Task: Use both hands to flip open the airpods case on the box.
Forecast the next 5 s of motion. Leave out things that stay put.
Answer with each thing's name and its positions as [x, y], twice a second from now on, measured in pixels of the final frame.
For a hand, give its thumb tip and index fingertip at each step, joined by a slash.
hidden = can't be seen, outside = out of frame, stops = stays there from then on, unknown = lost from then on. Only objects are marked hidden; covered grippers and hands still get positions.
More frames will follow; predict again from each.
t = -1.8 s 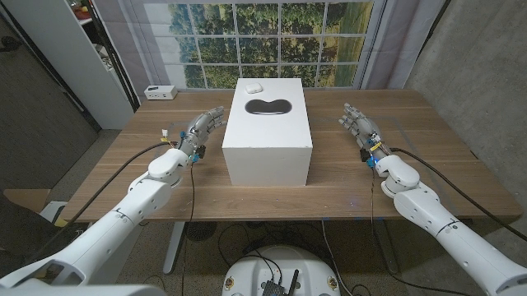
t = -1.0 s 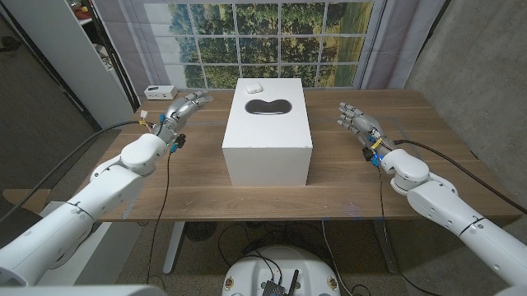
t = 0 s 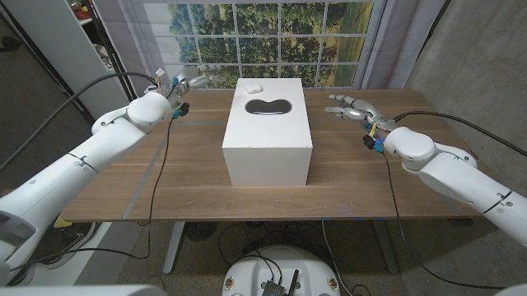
white AirPods case: [254, 88] [254, 88] [254, 88] [254, 88] [256, 88] [259, 87] [263, 84] [267, 82] [270, 83] [274, 83] [278, 82]
left robot hand: [225, 79]/[220, 67] [240, 85]/[236, 73] [249, 90]/[247, 79] [253, 94]/[250, 83] [254, 94]/[254, 81] [255, 94]/[257, 79] [260, 92]/[262, 78] [264, 91]/[267, 76] [268, 92]/[270, 76] [271, 93]/[273, 75] [276, 92]/[277, 74]
right robot hand: [324, 109]/[329, 96] [317, 107]/[322, 92] [310, 104]/[315, 89] [310, 107]/[315, 90] [309, 108]/[312, 93] [307, 107]/[309, 94] [301, 102]/[302, 92] [295, 96]/[295, 90] [291, 93]/[293, 88] [289, 89]/[293, 84] [291, 85]/[295, 78]

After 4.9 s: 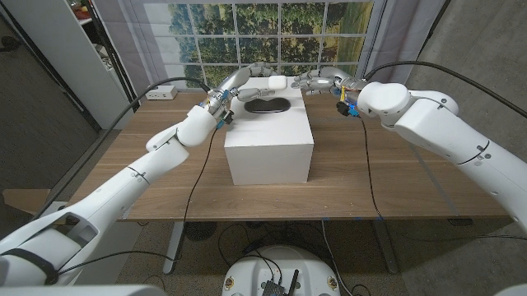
white AirPods case: [278, 82] [280, 80] [283, 79] [285, 78] [286, 79] [288, 80] [290, 80] stops
left robot hand: [275, 92]/[277, 75] [278, 90]/[279, 72] [280, 88]/[281, 70] [283, 87]/[284, 69] [284, 88]/[285, 71] [286, 90]/[287, 73] [287, 90]/[288, 73] [287, 89]/[286, 73] [288, 88]/[285, 72] stops

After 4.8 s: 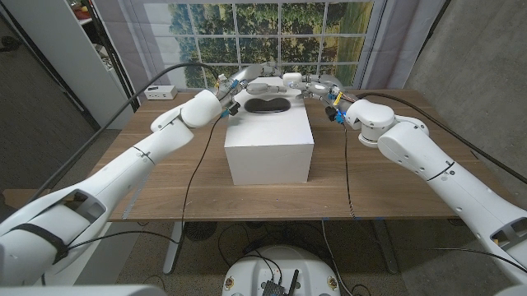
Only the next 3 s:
left robot hand: [287, 90]/[282, 74] [285, 88]/[282, 76] [286, 85]/[282, 75] [287, 82]/[282, 75] [286, 79]/[283, 75] stops

